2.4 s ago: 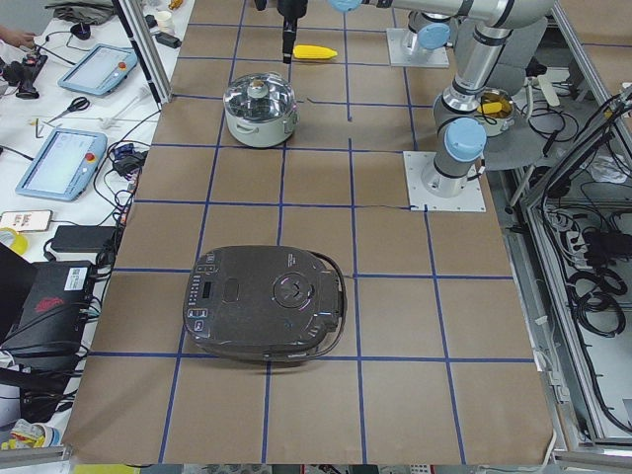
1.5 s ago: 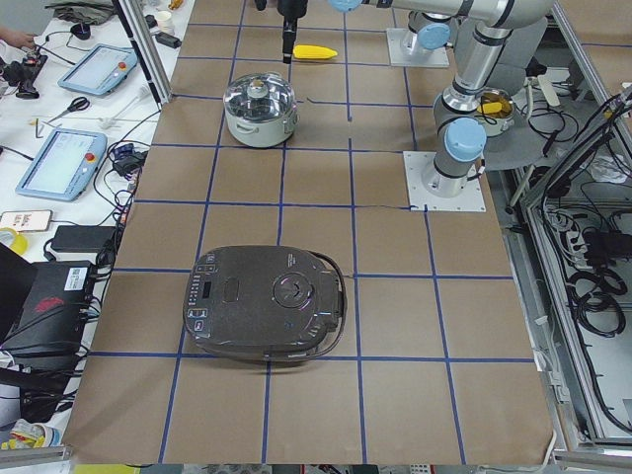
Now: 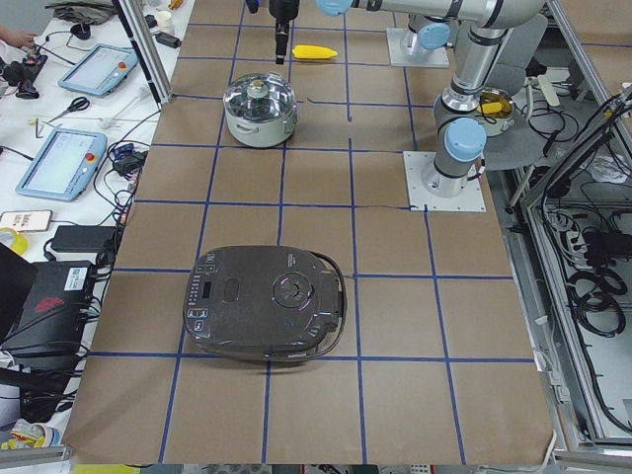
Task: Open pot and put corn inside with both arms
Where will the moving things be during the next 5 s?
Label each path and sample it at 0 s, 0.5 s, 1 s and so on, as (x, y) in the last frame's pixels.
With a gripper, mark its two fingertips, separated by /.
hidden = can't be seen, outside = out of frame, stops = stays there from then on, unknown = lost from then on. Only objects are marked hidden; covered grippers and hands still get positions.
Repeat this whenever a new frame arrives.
glass pot lid: (259, 96) (259, 96) (259, 96) (259, 96) (259, 96) (259, 96) (258, 95) (256, 100) (252, 115) (249, 137) (250, 172)
right gripper: (279, 64)/(280, 56) (269, 74)/(270, 66) (262, 84)/(262, 76) (259, 94)/(259, 85) (258, 94)/(258, 86) (257, 94)/(258, 87) (256, 92)/(257, 86) (254, 96)/(255, 90) (250, 110)/(251, 104) (248, 133)/(248, 127) (248, 170)/(248, 163)

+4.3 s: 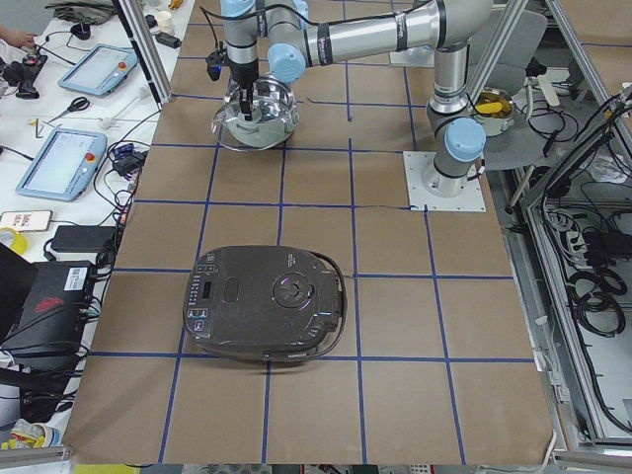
glass pot lid: (249, 124) (250, 159) (255, 186) (267, 196) (271, 199) (275, 201) stops
yellow corn cob: hidden hidden (314, 52) (314, 52) (314, 52) (314, 52) (314, 52) (314, 52) (309, 48) (303, 43) (281, 29)
right gripper: (248, 119)/(248, 114) (248, 156)/(248, 150) (252, 184)/(252, 178) (262, 194)/(263, 187) (267, 197)/(267, 190) (270, 195)/(270, 187) (270, 178)/(270, 168) (270, 159)/(270, 149) (287, 118)/(287, 108) (301, 79)/(301, 71) (300, 74)/(300, 65)
left gripper: outside outside outside outside outside (303, 32)/(302, 25) (309, 44)/(308, 37) (314, 55)/(314, 48) (309, 51)/(309, 45) (302, 46)/(302, 40) (282, 34)/(283, 27)

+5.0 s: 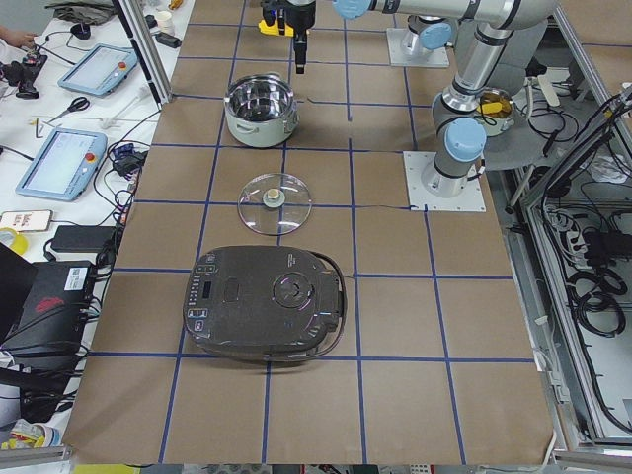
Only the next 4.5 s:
yellow corn cob: (280, 29) (269, 50) (261, 69) (261, 85) (261, 101) (260, 108) stops
left gripper: (281, 34)/(282, 27) (267, 55)/(269, 48) (258, 74)/(260, 67) (259, 88)/(261, 81) (259, 101)/(262, 94) outside outside outside outside outside

